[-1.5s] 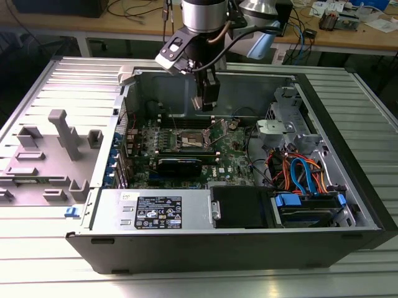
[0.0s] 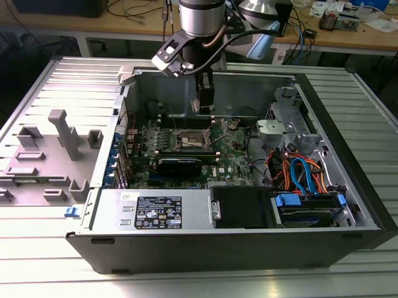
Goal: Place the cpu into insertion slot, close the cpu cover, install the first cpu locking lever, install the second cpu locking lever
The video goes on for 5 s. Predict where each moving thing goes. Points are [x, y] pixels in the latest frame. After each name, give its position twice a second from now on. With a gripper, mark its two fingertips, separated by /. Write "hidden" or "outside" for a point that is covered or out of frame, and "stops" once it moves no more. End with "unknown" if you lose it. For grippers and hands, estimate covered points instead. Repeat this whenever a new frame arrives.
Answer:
square CPU chip: [200, 106] [199, 106] [199, 107] [197, 109] [196, 111] [194, 113] [193, 115] [192, 118] [192, 120] stops
gripper: [204, 113]/[201, 100] [203, 113]/[201, 101] [202, 114]/[201, 101] [200, 116]/[198, 103] [197, 117]/[196, 105] [196, 120]/[195, 108] [195, 123]/[195, 110] [195, 124]/[194, 111] [194, 127]/[193, 114] stops

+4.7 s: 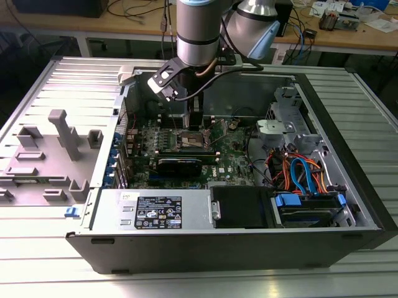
square CPU chip: [192, 122] [192, 123] [191, 123] [191, 124] [191, 124] [191, 125] [191, 125] [191, 125] [191, 127] [191, 129] [191, 131]
gripper: [193, 129]/[193, 116] [193, 130]/[193, 117] [193, 131]/[193, 118] [193, 132]/[193, 119] [193, 132]/[192, 119] [193, 132]/[193, 119] [193, 132]/[192, 119] [193, 133]/[193, 120] [193, 134]/[192, 122] [193, 137]/[192, 124] [192, 138]/[192, 125]

